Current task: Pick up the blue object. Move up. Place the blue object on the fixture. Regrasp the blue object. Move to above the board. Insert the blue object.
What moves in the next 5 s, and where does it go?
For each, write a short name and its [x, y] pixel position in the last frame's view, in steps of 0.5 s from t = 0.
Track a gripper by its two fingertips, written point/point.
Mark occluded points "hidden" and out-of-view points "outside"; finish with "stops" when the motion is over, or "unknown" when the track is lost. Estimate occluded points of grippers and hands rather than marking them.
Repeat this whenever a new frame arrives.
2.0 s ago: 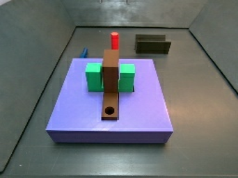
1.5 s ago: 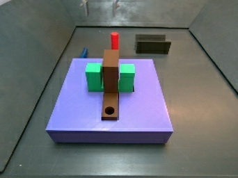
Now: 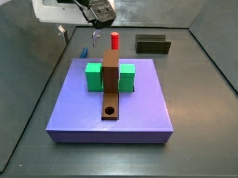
gripper: [94, 46]/[67, 44] [96, 48]/[69, 48] [98, 51]/[71, 50] [98, 56]/[72, 56] [98, 59]/[73, 59] [98, 59]/[73, 59] [96, 60]/[71, 60] [94, 62]/[69, 61] [93, 61]/[68, 60] [91, 63]/[67, 62] [90, 64]/[65, 63]

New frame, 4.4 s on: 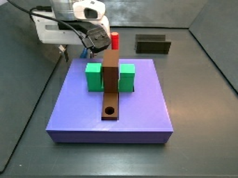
blue peg: [83, 55] [83, 55] [83, 55] [81, 56] [78, 57] [78, 56] [77, 55] [79, 52] [75, 42] [74, 35] [77, 27]
gripper: [92, 62]/[67, 61] [90, 64]/[66, 63] [89, 64]/[65, 63] [89, 65]/[65, 64] [82, 65]/[71, 64] [80, 62]/[69, 61] [81, 63]/[70, 63] [84, 59]/[73, 59] [80, 49]/[68, 48] [79, 41]/[67, 41] [84, 25]/[71, 25]

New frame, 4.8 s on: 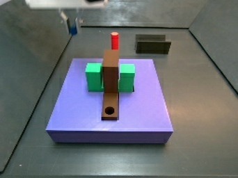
blue peg: [74, 29] [83, 23] [94, 17] [102, 15] [109, 15] [116, 18] [124, 16] [135, 10] [142, 16] [148, 26] [152, 34]
gripper: [80, 32]/[68, 32] [90, 24]/[77, 24] [101, 19]/[87, 17] [109, 16]/[96, 13] [116, 16]/[103, 12] [122, 17]/[109, 14] [131, 16]/[118, 13] [143, 6]/[130, 3] [151, 10]/[139, 9] [154, 25]/[142, 24] [159, 33]/[148, 33]

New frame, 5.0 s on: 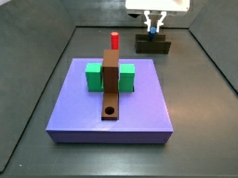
blue peg: [152, 34] [157, 37] stops
gripper: [159, 33]/[148, 33] [163, 36]/[152, 35] [163, 38]/[152, 37] [170, 39]/[146, 37] [173, 33]/[149, 31] [178, 27]/[154, 24] [182, 20]/[158, 17] [182, 16]/[159, 15] [183, 13]/[159, 14] [180, 11]/[156, 13] [174, 20]/[150, 22]

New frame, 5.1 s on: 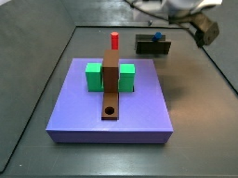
blue peg: [157, 38] [157, 38] [157, 38] hidden hidden hidden hidden hidden hidden hidden [164, 21]
gripper: [174, 22]/[149, 25] [172, 29]/[148, 32] [173, 33]/[149, 36] [170, 35]/[147, 38] [169, 37]/[146, 38] [169, 37]/[145, 38] [164, 37]/[150, 38] [163, 37]/[152, 38] [162, 37]/[152, 38] [163, 37]/[153, 37] [173, 1]/[160, 2]

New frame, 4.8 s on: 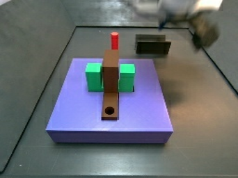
blue peg: [164, 21] hidden hidden hidden hidden hidden hidden [108, 12] [109, 47] [108, 79] [109, 88]
gripper: [169, 20]/[158, 21] outside outside outside outside outside outside outside [121, 43]/[94, 42] [119, 78]/[95, 76] [119, 84]/[96, 83]

